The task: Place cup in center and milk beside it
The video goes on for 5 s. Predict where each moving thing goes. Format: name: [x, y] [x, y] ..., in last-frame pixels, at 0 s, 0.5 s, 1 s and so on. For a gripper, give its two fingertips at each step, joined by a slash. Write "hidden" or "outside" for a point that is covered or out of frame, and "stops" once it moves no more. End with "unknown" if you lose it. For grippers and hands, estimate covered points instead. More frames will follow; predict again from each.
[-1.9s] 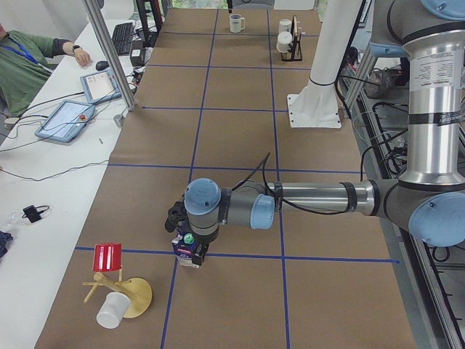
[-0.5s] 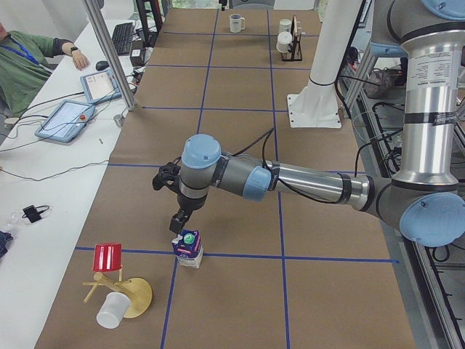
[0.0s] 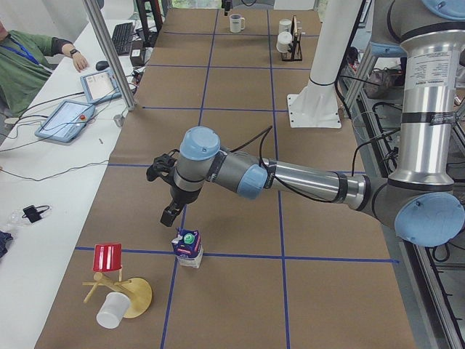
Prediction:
white mug: [236, 23] [234, 24] [232, 24] [225, 24] [212, 31] [213, 57] [218, 82] [228, 99] [231, 102] [233, 105] [233, 105]
robot's right gripper: [226, 16]/[224, 9] [235, 23]/[233, 16] [237, 25]/[236, 22] [229, 23]/[229, 23] [211, 27]/[211, 27] [202, 57]/[202, 56] [214, 83]/[214, 83] [225, 100]/[225, 99] [229, 103]/[229, 103] [226, 104]/[228, 99] [204, 79]/[209, 70]

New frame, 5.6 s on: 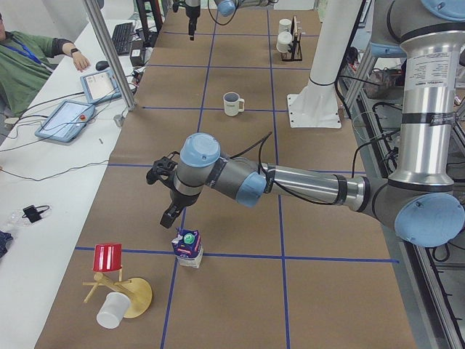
blue and white milk carton: [188, 249] [188, 249] [188, 249] [188, 249] [188, 249] [188, 249] [189, 249] [190, 249] [188, 235] [191, 193] [198, 156]
robot's left gripper: [168, 224]/[184, 204] [167, 217]/[183, 196] [168, 217]/[183, 195] [166, 230]/[181, 208] [168, 249]/[182, 226] [174, 249]/[187, 228] [180, 249]/[189, 235] [184, 248]/[190, 237] [180, 234]/[187, 224] [181, 194]/[186, 184] [192, 149]/[195, 141]
robot's right gripper: [193, 41]/[195, 32] [207, 16]/[206, 8] [232, 12]/[231, 4] [239, 12]/[237, 6] stops

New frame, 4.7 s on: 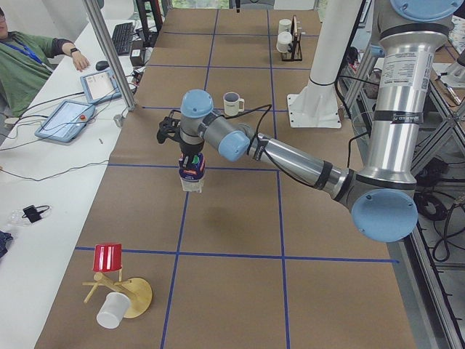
blue and white milk carton: [192, 173] [204, 141] [217, 118] [230, 110] stops
robot's left gripper: [186, 170]/[190, 160] [198, 133]/[199, 125] [217, 109]/[218, 103] [231, 102]/[231, 97] [231, 103]/[231, 97] [230, 104]/[231, 96] [228, 99]/[230, 88] [209, 115]/[216, 103] [188, 177]/[198, 159] [182, 246]/[192, 220] [197, 272]/[207, 245]

